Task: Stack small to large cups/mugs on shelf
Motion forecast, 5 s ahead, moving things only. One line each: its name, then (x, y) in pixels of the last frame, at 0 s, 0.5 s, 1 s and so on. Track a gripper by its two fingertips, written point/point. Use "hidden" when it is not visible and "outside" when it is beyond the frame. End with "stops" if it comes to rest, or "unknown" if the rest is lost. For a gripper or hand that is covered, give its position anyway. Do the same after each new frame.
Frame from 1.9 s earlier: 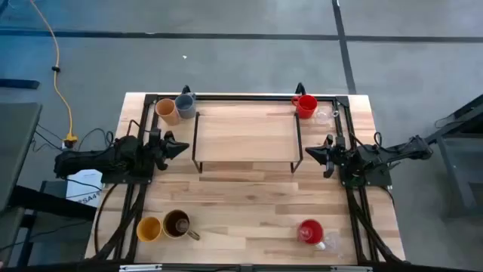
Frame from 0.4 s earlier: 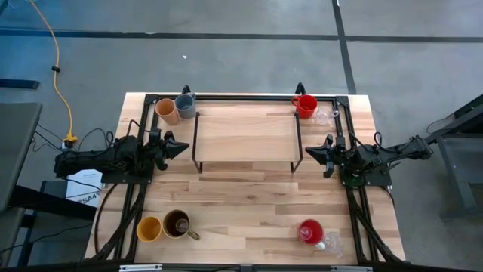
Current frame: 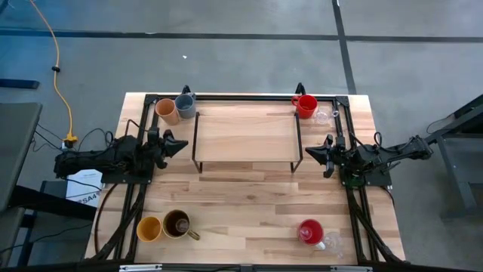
robot's left gripper: (187, 143)/(187, 143) (180, 135)/(180, 135) (179, 108)/(178, 112) (186, 105)/(187, 108) (168, 116)/(168, 116) (176, 111)/(176, 111) (178, 112)/(178, 112) (179, 105)/(179, 105) (177, 107)/(177, 107) (175, 105)/(183, 110) (170, 106)/(181, 110)
robot's right gripper: (305, 150)/(305, 150) (305, 150)/(305, 150) (305, 150)/(305, 150) (305, 150)/(305, 150) (305, 150)/(305, 150) (305, 150)/(305, 150) (327, 127)/(327, 127) (352, 105)/(352, 105) (318, 101)/(318, 101) (316, 104)/(316, 104) (315, 106)/(315, 106)

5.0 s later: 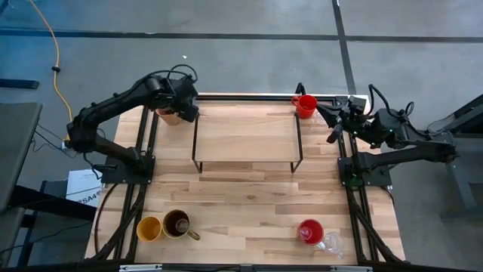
pink plastic cup: (168, 112) (168, 112) (169, 112) (169, 113) (164, 111) (167, 97) (195, 96) (210, 109) (209, 114) stops
robot's left gripper: (170, 106)/(181, 110) (169, 106)/(177, 107) (171, 109)/(179, 109) (171, 110)/(175, 110) (170, 113)/(171, 113) (170, 97)/(170, 97) (192, 91)/(192, 91) (212, 111)/(212, 111) (212, 119)/(212, 119) (212, 121)/(212, 121) (210, 116)/(213, 122)

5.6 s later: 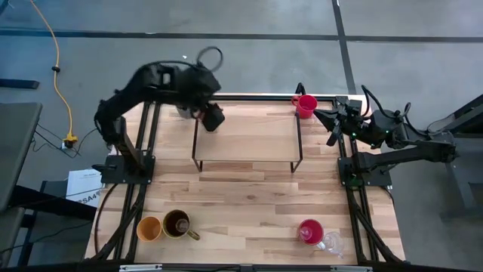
yellow plastic cup: (150, 229) (150, 229) (150, 229) (150, 229) (150, 229) (150, 229) (150, 229) (150, 229) (150, 228) (148, 231) (141, 238)
robot's left gripper: (214, 101)/(221, 111) (194, 94)/(195, 102) (181, 119)/(179, 126) (174, 122)/(171, 127) (181, 125)/(179, 130) (185, 140)/(179, 147) (167, 191)/(167, 200) (149, 211)/(148, 225) (149, 212)/(148, 226) (151, 217)/(151, 220) (147, 222)/(147, 222)
robot's right gripper: (312, 111)/(312, 111) (312, 111)/(312, 111) (309, 113)/(310, 110) (302, 121)/(302, 118) (308, 121)/(308, 118) (303, 121)/(303, 118) stops

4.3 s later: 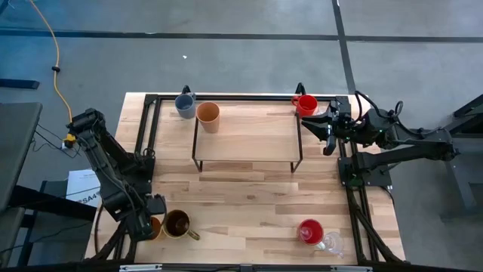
yellow plastic cup: (150, 228) (144, 235) (137, 242) (155, 216) (180, 182) (204, 148) (208, 142) (203, 146) (205, 140) stops
robot's left gripper: (150, 212)/(150, 222) (150, 219)/(150, 219) (136, 229)/(135, 229) (183, 188)/(183, 188) (195, 146)/(195, 146) (197, 135)/(197, 135) (197, 135)/(197, 135) (194, 136)/(194, 136) (192, 133)/(195, 136) (194, 123)/(200, 130) (195, 105)/(197, 111)

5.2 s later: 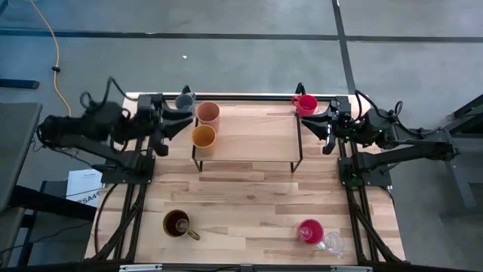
robot's left gripper: (193, 113)/(193, 118) (190, 129)/(189, 131) (189, 132)/(189, 132) (190, 124)/(190, 125) (190, 125)/(190, 125) (182, 125)/(182, 125) stops
robot's right gripper: (301, 120)/(301, 117) (301, 118)/(302, 115) (303, 114)/(304, 111) (303, 113)/(304, 110) (305, 107)/(307, 105) (305, 109)/(306, 107) (298, 144)/(298, 142) (310, 184)/(310, 179) (326, 192)/(330, 186) (319, 226)/(325, 217) (312, 231)/(319, 222)

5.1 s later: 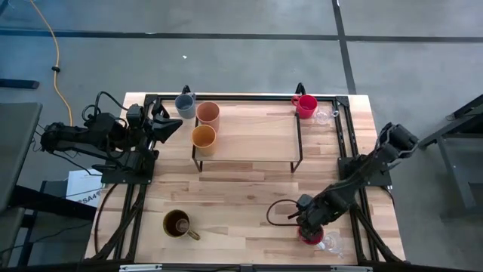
red mug with white handle: (310, 233) (309, 234) (296, 197) (280, 151) (277, 140) (282, 127) (297, 129) (288, 138) (288, 138) (285, 133) (285, 133)
robot's right gripper: (312, 231)/(318, 223) (315, 226)/(315, 226) (306, 197)/(306, 197) (283, 133)/(283, 133) (283, 130)/(283, 130) (290, 118)/(290, 118) (303, 122)/(303, 122) (295, 129)/(295, 129) (294, 131)/(295, 130) (293, 131)/(295, 127) (289, 127)/(292, 122)

